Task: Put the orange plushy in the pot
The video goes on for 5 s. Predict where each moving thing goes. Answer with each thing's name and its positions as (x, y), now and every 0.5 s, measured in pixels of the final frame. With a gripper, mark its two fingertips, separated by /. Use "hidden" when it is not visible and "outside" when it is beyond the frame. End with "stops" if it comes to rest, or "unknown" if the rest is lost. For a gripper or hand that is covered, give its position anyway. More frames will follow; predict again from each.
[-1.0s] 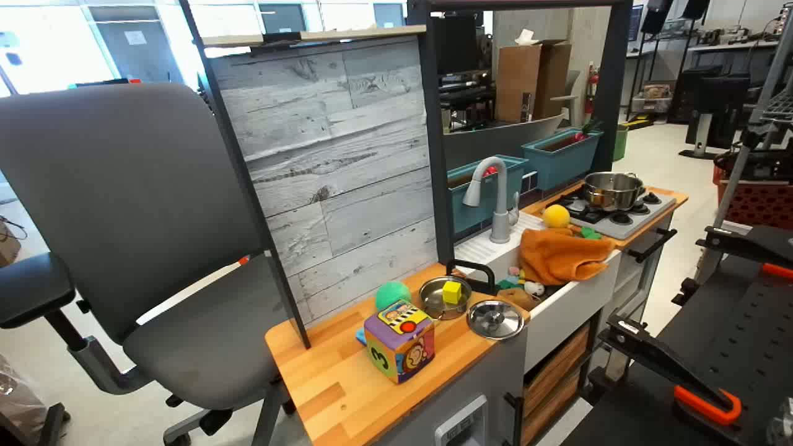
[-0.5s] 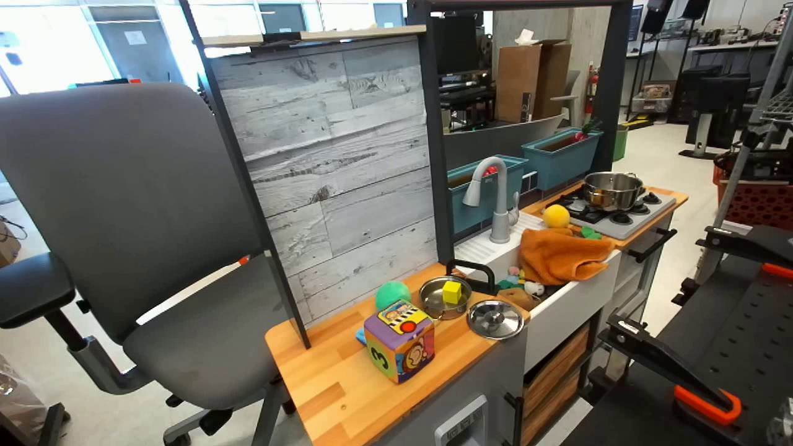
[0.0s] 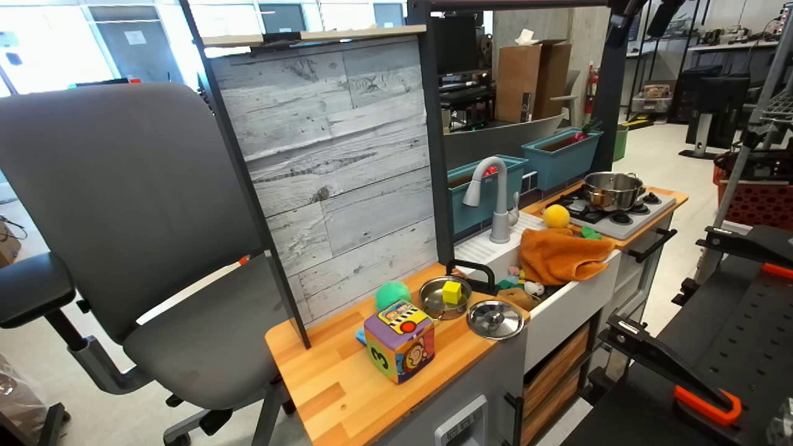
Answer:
gripper: (653, 37)/(615, 47) (578, 103)/(539, 105) (571, 148)/(533, 148) (571, 173)/(534, 169) (570, 187)/(534, 182) (573, 187)/(536, 182) (574, 187)/(537, 183) (572, 186)/(538, 182) (581, 197)/(547, 196) (577, 201)/(541, 200) (577, 207)/(540, 204)

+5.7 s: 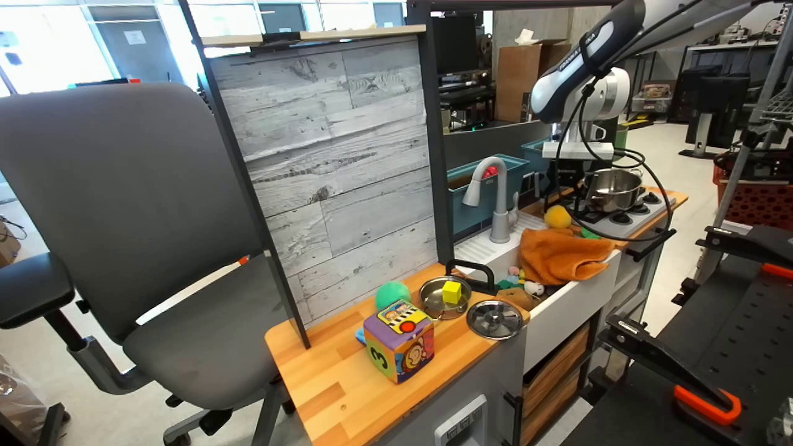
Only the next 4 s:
round orange plushy: (558, 217) (556, 214) (554, 212) (551, 187) (571, 165) (612, 155) (627, 156) stops
gripper: (576, 213)/(547, 212) (564, 213)/(555, 212) (559, 207)/(554, 207) (553, 181)/(548, 181) (574, 161)/(569, 161) (622, 148)/(616, 148) (634, 150)/(628, 150) (634, 150)/(628, 150) (634, 149)/(619, 148)

